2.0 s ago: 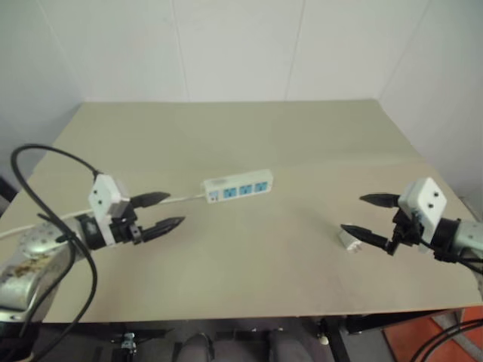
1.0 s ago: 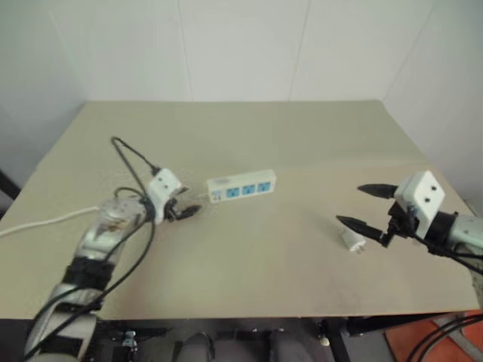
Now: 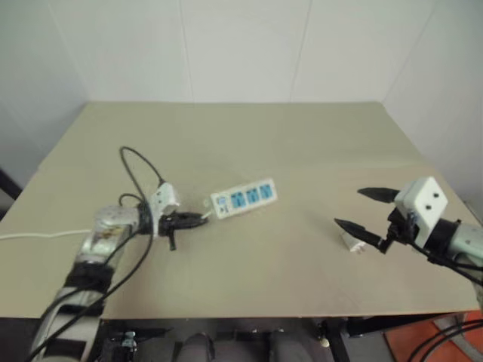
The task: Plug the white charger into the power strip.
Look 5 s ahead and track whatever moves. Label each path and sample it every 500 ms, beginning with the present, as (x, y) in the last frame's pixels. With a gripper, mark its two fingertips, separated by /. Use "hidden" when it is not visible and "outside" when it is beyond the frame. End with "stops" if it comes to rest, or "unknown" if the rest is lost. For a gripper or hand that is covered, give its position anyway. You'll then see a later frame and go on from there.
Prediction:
white power strip with blue sockets: (244, 199) (244, 232) (247, 232) (247, 232) (249, 232) (249, 231) (251, 232) (255, 251) (258, 259) stops
left gripper: (205, 216)/(208, 221) (191, 239)/(195, 256) (209, 209)/(215, 238) (221, 215)/(228, 245) (227, 219)/(232, 249) (227, 218)/(233, 245) (228, 219)/(234, 246) (231, 235)/(234, 264) (233, 241)/(235, 271) stops
right gripper: (357, 191)/(334, 219) (344, 190)/(323, 219) (342, 191)/(321, 219) (340, 188)/(318, 216) (335, 187)/(314, 216) (330, 187)/(309, 216) (326, 184)/(305, 213) (346, 179)/(321, 197) (358, 200)/(340, 210) (355, 224)/(340, 234) (358, 236)/(343, 244)

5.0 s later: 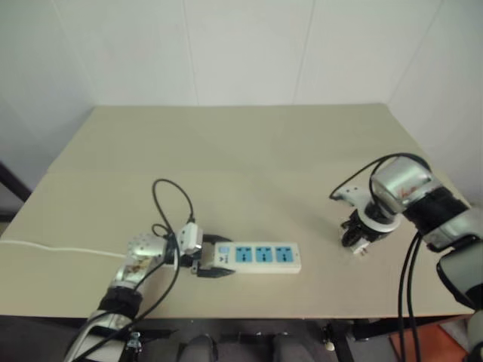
white charger: (357, 241) (326, 176) (297, 182) (269, 213) (245, 238) (238, 237) (237, 240) (240, 241) stops
right gripper: (358, 236)/(343, 244) (318, 173)/(314, 178) (288, 178)/(284, 186) (263, 207)/(257, 219) (241, 230)/(234, 244) (235, 229)/(228, 244) (233, 231)/(226, 246) (236, 233)/(229, 248) stops

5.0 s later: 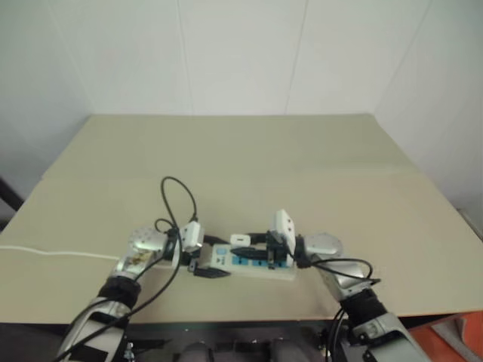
right gripper: (237, 236)/(230, 251) (230, 239)/(223, 254) (229, 238)/(224, 258) (229, 236)/(225, 262) (233, 233)/(227, 263) (239, 231)/(232, 259) (236, 226)/(229, 256) (233, 225)/(226, 251) (229, 234)/(223, 249) (229, 236)/(222, 251) (228, 237)/(222, 254)

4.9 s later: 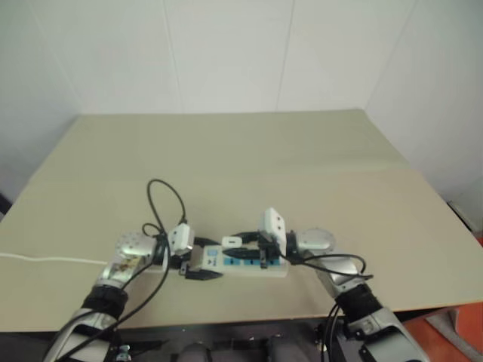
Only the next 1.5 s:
left gripper: (221, 244)/(223, 275) (218, 244)/(220, 276) (214, 244)/(217, 278) (197, 241)/(194, 279)
right gripper: (228, 237)/(222, 252) (228, 236)/(223, 260) (227, 236)/(224, 268) (265, 224)/(260, 256)

